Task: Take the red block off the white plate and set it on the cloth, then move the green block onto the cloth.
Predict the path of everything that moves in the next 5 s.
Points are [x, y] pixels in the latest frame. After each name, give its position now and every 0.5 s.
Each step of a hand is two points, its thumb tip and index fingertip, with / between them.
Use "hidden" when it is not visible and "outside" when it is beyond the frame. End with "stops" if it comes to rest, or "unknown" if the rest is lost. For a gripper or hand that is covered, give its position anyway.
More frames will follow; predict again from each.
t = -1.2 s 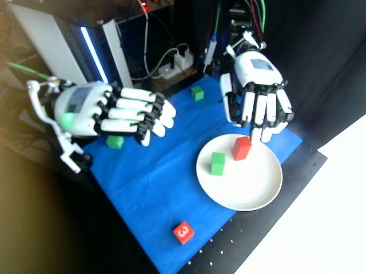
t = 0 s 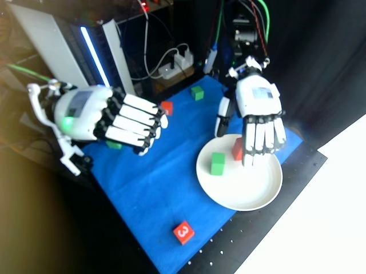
red rectangular block: [241, 148] [241, 148] [240, 137] [236, 120] [219, 103] [206, 103] [200, 108] [200, 112] stops
left robot hand: [139, 115]/[165, 125] [139, 115]/[165, 124] [140, 115]/[165, 125] [140, 115]/[166, 125] [140, 114]/[165, 124] [140, 115]/[165, 124] [139, 115]/[165, 124] [143, 118]/[169, 129] [172, 129]/[201, 139] [205, 143]/[226, 146] [214, 149]/[231, 151]
right robot hand: [218, 135]/[248, 165] [229, 140]/[242, 160] [231, 132]/[240, 146] [228, 117]/[236, 124] [209, 96]/[215, 101] [198, 96]/[203, 101] [190, 97]/[200, 108] [195, 90]/[217, 109] [216, 84]/[242, 99] [221, 84]/[244, 97] [221, 84]/[243, 97]

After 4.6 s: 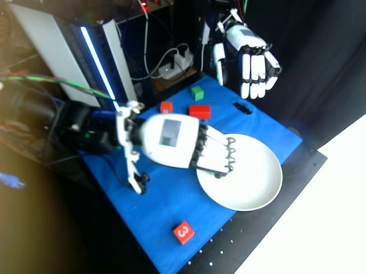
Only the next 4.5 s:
green rectangular block: [217, 164] hidden hidden hidden hidden [177, 138] [162, 137] [147, 136] hidden [142, 155]
left robot hand: [210, 146]/[229, 147] [215, 150]/[231, 153] [219, 155]/[233, 159] [214, 153]/[227, 158] [195, 143]/[209, 147] [175, 132]/[191, 136] [158, 129]/[173, 132] [145, 128]/[158, 131] [145, 127]/[159, 130] [143, 122]/[166, 120]
right robot hand: [221, 84]/[244, 97] [221, 84]/[243, 96] [220, 83]/[242, 96] [221, 82]/[241, 94] [223, 80]/[240, 91] [226, 79]/[240, 88] [229, 78]/[238, 82] [231, 77]/[237, 75] stops

